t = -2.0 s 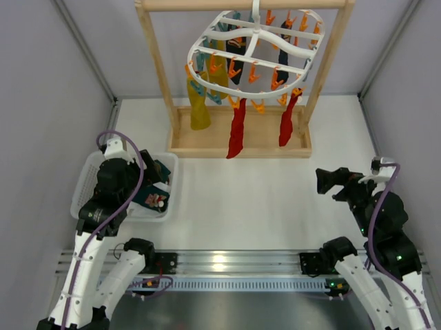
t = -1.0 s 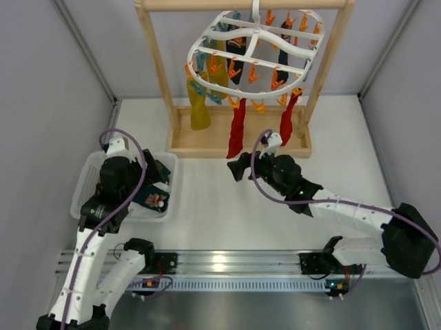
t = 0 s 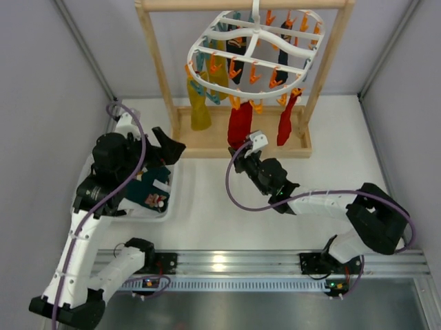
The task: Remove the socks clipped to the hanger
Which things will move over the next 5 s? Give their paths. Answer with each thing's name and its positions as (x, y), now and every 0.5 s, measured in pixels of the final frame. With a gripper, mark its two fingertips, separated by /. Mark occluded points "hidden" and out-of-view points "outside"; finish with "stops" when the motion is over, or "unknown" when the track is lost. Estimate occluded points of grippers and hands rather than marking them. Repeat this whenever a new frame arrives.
red Santa sock: (240, 126) (240, 132) (242, 133) (243, 149) (253, 186) (258, 182) (223, 167) (173, 162) (155, 175) (138, 183) (138, 183)
robot's left gripper: (163, 149)/(185, 146) (214, 109)/(238, 112) (228, 99)/(246, 100) (237, 98)/(243, 99) (232, 101)/(244, 102) (175, 123)/(202, 123) (158, 151)/(185, 153) (136, 155)/(161, 158) (116, 159)/(140, 159) (116, 161)/(140, 160) (142, 157)/(168, 157)
robot's right gripper: (229, 147)/(230, 146) (229, 157)/(229, 156) (231, 159)/(231, 158) (230, 162)/(231, 162) (241, 172)/(242, 172) (249, 182)/(249, 182) (215, 172)/(215, 171) (157, 163)/(158, 163) (137, 176)/(139, 173) (151, 190)/(161, 172) (222, 174)/(242, 158)

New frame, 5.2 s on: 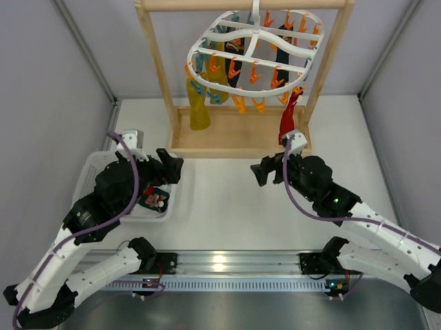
red Santa sock: (289, 118) (288, 118) (288, 118) (288, 118) (287, 117) (289, 117) (292, 123) (292, 127) (292, 131) (291, 134) (286, 140)
mustard yellow sock: (198, 101) (198, 101) (198, 101) (198, 101) (198, 101) (198, 101) (197, 99) (194, 95) (193, 93) (195, 99) (194, 92)
mustard yellow sock: (218, 72) (218, 72) (218, 72) (218, 72) (218, 72) (218, 72) (217, 70) (214, 63) (213, 59) (220, 71) (223, 66)
dark patterned sock: (235, 56) (235, 56) (235, 56) (235, 56) (235, 56) (235, 56) (234, 54) (233, 48) (233, 44) (241, 56) (246, 54)
dark patterned sock: (283, 56) (280, 55) (282, 56) (280, 55) (282, 56) (281, 55) (281, 53) (280, 46) (280, 42) (289, 55) (294, 57)
robot's left gripper: (155, 159)/(182, 159) (172, 170)/(198, 171) (191, 158)/(214, 159) (207, 152)/(227, 157) (210, 161)/(226, 169) (228, 148)/(249, 159) (280, 103)/(315, 117) (288, 90)/(318, 103) (291, 91)/(318, 102) (296, 101)/(327, 116) (282, 99)/(313, 110)
robot's right gripper: (251, 165)/(274, 154) (273, 157)/(294, 151) (272, 165)/(290, 154) (271, 148)/(292, 138) (269, 139)/(286, 127) (277, 130)/(278, 130) (278, 135)/(278, 135) (279, 137)/(279, 137) (279, 139)/(279, 139) (277, 141)/(277, 140) (274, 147)/(274, 147)

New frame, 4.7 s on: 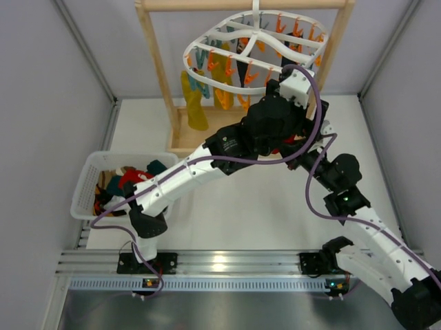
red Santa sock: (291, 136) (282, 142) (277, 144) (275, 148) (274, 153) (273, 151) (270, 144) (269, 144) (270, 147) (267, 152) (264, 154)
mustard yellow sock: (194, 100) (194, 86) (197, 78) (196, 81) (197, 83) (199, 85) (200, 80) stops
mustard yellow sock: (222, 76) (224, 60) (232, 55) (230, 58) (229, 59) (230, 59) (236, 59) stops
dark patterned sock: (243, 60) (247, 49) (259, 44) (258, 46) (254, 46) (254, 46) (262, 48) (263, 48) (257, 49) (258, 49) (263, 49)
dark patterned sock: (292, 60) (296, 55) (302, 62) (300, 66) (298, 58) (300, 58) (304, 65) (305, 65) (299, 62) (301, 63) (305, 65)
robot's left gripper: (291, 100)/(323, 113) (274, 102)/(304, 112) (261, 106)/(290, 115) (249, 107)/(278, 116) (257, 104)/(284, 113) (263, 106)/(289, 112) (240, 122)/(264, 125) (260, 112)/(287, 119) (267, 103)/(293, 111) (272, 99)/(297, 109) (271, 96)/(293, 104)
robot's right gripper: (275, 140)/(275, 140) (272, 150)/(272, 150) (270, 156)/(270, 156) (272, 164)/(272, 163) (268, 173)/(268, 172) (267, 174)/(267, 174) (266, 167)/(266, 166) (265, 165)/(265, 165) (265, 169)/(265, 168) (261, 174)/(261, 174) (257, 177)/(257, 177)

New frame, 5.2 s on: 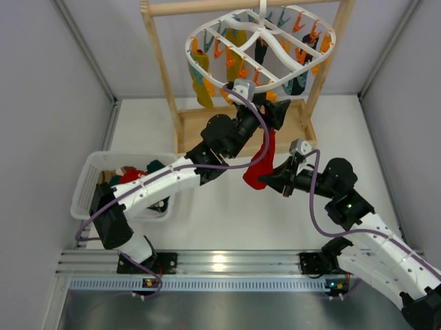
red Santa sock: (264, 153) (263, 156) (265, 191) (270, 178) (263, 173) (216, 164) (177, 172) (141, 185) (138, 204) stops
robot's left gripper: (269, 93)/(289, 100) (275, 91)/(286, 95) (276, 90)/(283, 93) (255, 109)/(279, 118) (204, 145)/(230, 148) (116, 162)/(146, 153) (88, 180)/(117, 164) (82, 191)/(106, 171) (90, 189)/(114, 170) (141, 171)/(166, 164) (193, 140)/(217, 140)
robot's right gripper: (257, 177)/(257, 177) (256, 178)/(256, 178) (255, 182)/(255, 181) (265, 174)/(266, 174) (259, 171)/(259, 171) (215, 161)/(215, 161) (142, 169)/(142, 169) (132, 186)/(140, 176) (169, 175)/(183, 159) (222, 174)/(240, 163) (263, 172)/(282, 158)

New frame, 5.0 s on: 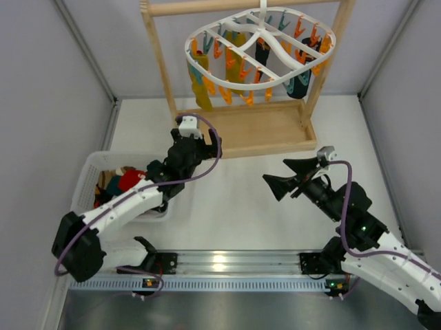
mustard yellow sock: (200, 81) (200, 81) (200, 80) (201, 79) (203, 84) (206, 95) (222, 105) (248, 115) (268, 116) (290, 116) (302, 115)
mustard yellow sock: (235, 63) (235, 63) (235, 63) (235, 63) (232, 63) (228, 67) (220, 73) (212, 89) (211, 99) (216, 105) (221, 111)
dark patterned sock: (262, 53) (262, 53) (262, 53) (261, 53) (258, 53) (250, 54) (236, 56) (219, 64) (204, 75) (200, 83) (198, 93)
dark patterned sock: (303, 68) (303, 68) (303, 68) (303, 68) (299, 68) (298, 62) (281, 56) (261, 55) (240, 50) (226, 51) (217, 59)
robot's left gripper: (195, 138)/(220, 138) (202, 113)/(224, 113) (196, 98)/(217, 97) (206, 104)/(206, 104) (214, 115)/(214, 115) (218, 128)/(218, 128) (240, 135)/(240, 135) (267, 139)/(267, 139) (288, 137)/(288, 137) (309, 133)/(309, 133) (324, 137)/(324, 137)
robot's right gripper: (264, 173)/(283, 159) (271, 182)/(290, 167) (257, 195)/(273, 178) (256, 197)/(271, 179) (264, 200)/(278, 181) (272, 200)/(287, 183) (285, 197)/(301, 182) (301, 194)/(319, 181) (323, 192)/(343, 181) (326, 183)/(349, 174) (322, 165)/(350, 157)

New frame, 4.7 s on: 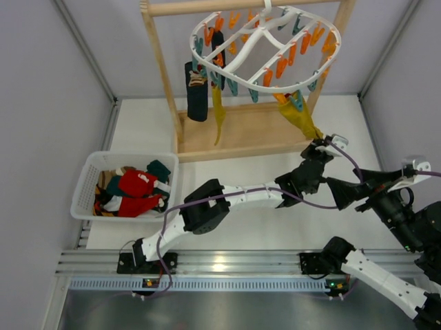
mustard yellow sock: (300, 115) (305, 115) hidden (308, 115) (309, 118) (310, 119) (312, 118) (313, 119) (290, 153) (259, 158) (231, 188)
mustard yellow sock: (218, 111) (225, 112) (225, 114) (227, 115) (227, 115) (227, 114) (228, 113) (233, 117) (226, 113) (227, 112) (240, 124)
dark patterned sock: (197, 91) (199, 94) (201, 95) (200, 96) (201, 96) (201, 95) (201, 95) (202, 101) (200, 97) (203, 95) (203, 113)
dark patterned sock: (218, 58) (216, 60) (214, 60) (212, 61) (212, 59) (212, 58) (211, 59) (207, 64) (210, 62) (209, 61) (207, 76)
robot's left gripper: (318, 135)/(319, 135) (328, 138)/(329, 138) (331, 139)/(332, 139) (331, 139)/(332, 140) (330, 141)/(331, 141) (329, 142)/(329, 143) (331, 145)/(331, 145) (333, 145)/(334, 145) (326, 153)/(326, 154) (290, 159)/(290, 159) (227, 162)/(227, 162)
robot's right gripper: (329, 176)/(354, 168) (313, 145)/(343, 138) (278, 109)/(302, 102) (281, 99)/(298, 93) (279, 99)/(294, 94) (280, 97)/(294, 92) (286, 93)/(299, 90) (292, 91)/(298, 89) (290, 87)/(298, 86) (288, 91)/(295, 89) (310, 90)/(317, 88)

